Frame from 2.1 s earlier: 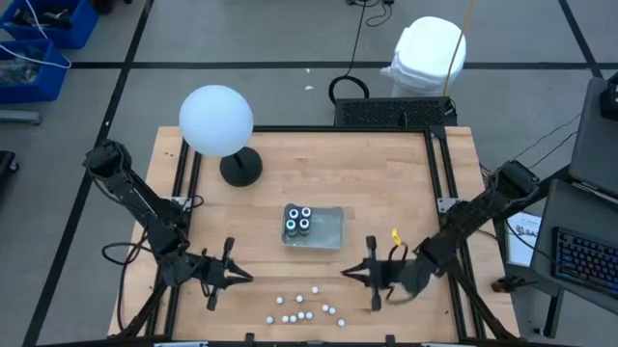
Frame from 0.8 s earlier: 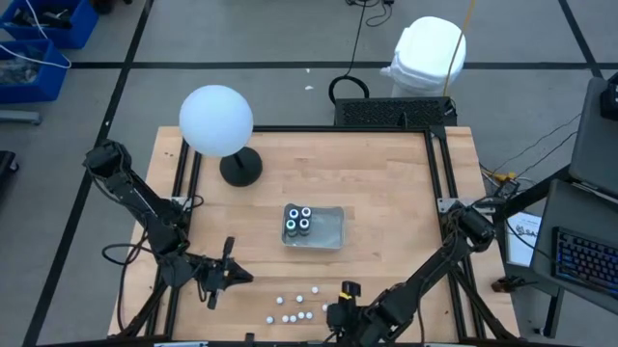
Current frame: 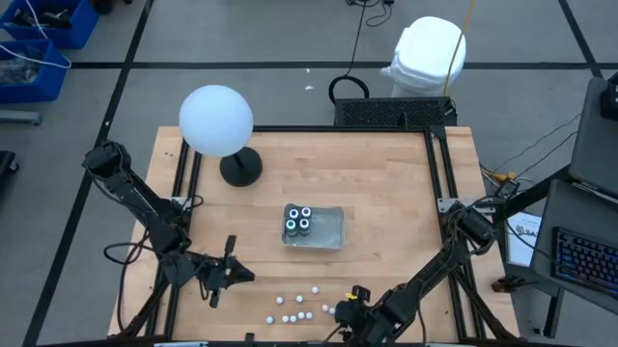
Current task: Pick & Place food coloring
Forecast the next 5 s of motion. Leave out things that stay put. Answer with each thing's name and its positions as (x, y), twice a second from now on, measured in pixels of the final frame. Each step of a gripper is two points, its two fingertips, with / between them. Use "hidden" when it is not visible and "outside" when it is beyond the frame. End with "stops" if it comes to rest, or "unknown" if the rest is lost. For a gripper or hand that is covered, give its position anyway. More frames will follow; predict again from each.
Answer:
white-capped food coloring bottle: (341, 323) (341, 323) (341, 323) (340, 315) (337, 277) hidden hidden hidden hidden (325, 224) (325, 224)
robot's left gripper: (256, 278)/(255, 280) (256, 278)/(256, 280) (256, 278)/(256, 280) (256, 278)/(256, 280) (256, 278)/(256, 280) (256, 277)/(256, 279) (261, 269)/(261, 271) (266, 261)/(265, 263) stops
robot's right gripper: (340, 334)/(342, 318) (339, 332)/(341, 316) (339, 328)/(340, 321) (341, 327)/(341, 323) (334, 276)/(335, 272) (328, 222)/(329, 218) (328, 217)/(329, 214) (326, 218)/(327, 215) (329, 219)/(330, 216) stops

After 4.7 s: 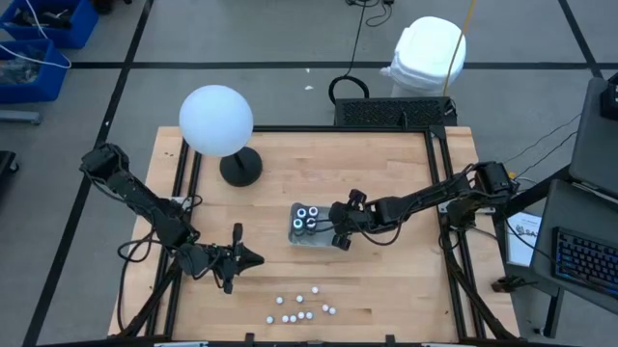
robot's left gripper: (266, 261)/(265, 263) (266, 261)/(265, 263) (266, 261)/(265, 263) (266, 260)/(265, 262) (267, 261)/(267, 263) (267, 266)/(266, 269) (278, 300)/(276, 305) (285, 289)/(281, 304) (283, 292)/(279, 306) (285, 294)/(281, 308) (284, 296)/(282, 303)
robot's right gripper: (333, 219)/(334, 216) (332, 222)/(335, 216) (328, 217)/(330, 211) (348, 245)/(348, 244) (357, 225)/(357, 225) (358, 222)/(358, 221) stops

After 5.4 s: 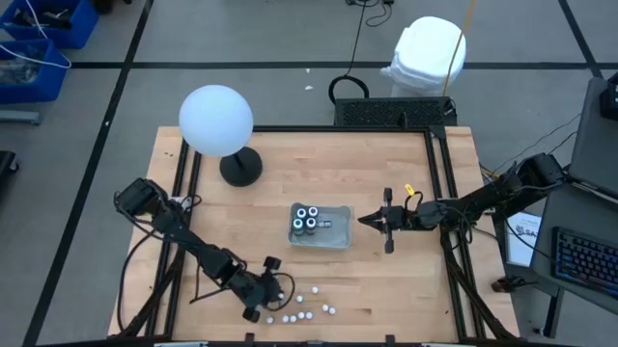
white-capped food coloring bottle: (281, 297) (311, 271) (340, 231) hidden hidden hidden (343, 234) stops
robot's left gripper: (284, 294)/(283, 298) (314, 264)/(313, 268) (340, 234)/(338, 238) (347, 231)/(346, 235) (346, 229)/(346, 233) (345, 228)/(344, 236) (350, 224)/(346, 236) (271, 231)/(271, 232) (256, 268)/(256, 268) (257, 282)/(256, 283) (261, 310)/(260, 311)

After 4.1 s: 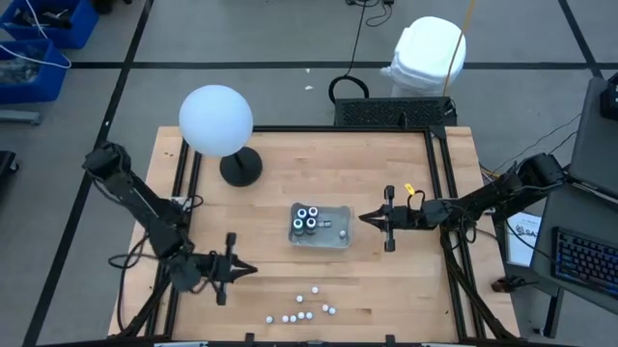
white-capped food coloring bottle: (269, 320) (269, 320) (269, 320) (269, 320) (269, 320) (269, 320) (269, 320) (269, 320) (269, 320) (278, 299) (295, 264)
robot's left gripper: (259, 272)/(259, 273) (255, 285)/(255, 286) (263, 316)/(262, 318) (270, 318)/(265, 330) (272, 313)/(267, 331) (273, 312)/(268, 329) (272, 317)/(266, 334) (277, 311)/(272, 328) (275, 316)/(273, 324) (277, 306)/(275, 312) (301, 263)/(299, 269)

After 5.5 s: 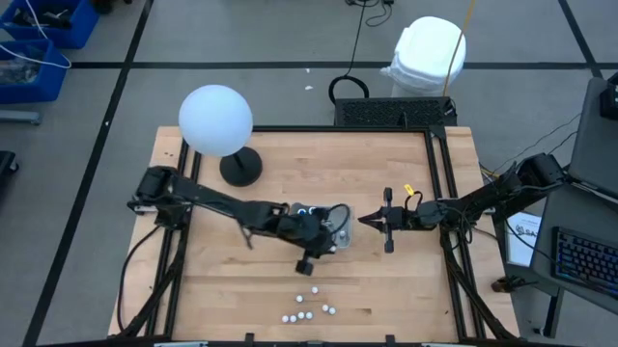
white-capped food coloring bottle: (332, 249) hidden hidden hidden hidden hidden hidden hidden (340, 223) stops
robot's left gripper: (337, 246)/(335, 251) (342, 230)/(341, 235) (337, 230)/(337, 236) (338, 227)/(338, 233) (344, 223)/(343, 228) (345, 217)/(344, 222) (345, 221)/(344, 226) (345, 220)/(344, 226) (349, 219)/(346, 230) (259, 218)/(259, 219) (251, 249)/(251, 249)

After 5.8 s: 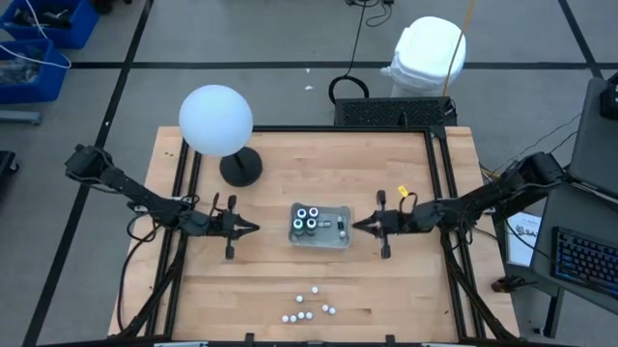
robot's right gripper: (351, 226)/(351, 226) (312, 264)/(312, 264) (306, 286)/(305, 273) (313, 295)/(312, 279) (313, 295)/(312, 280) (311, 299)/(310, 284) stops

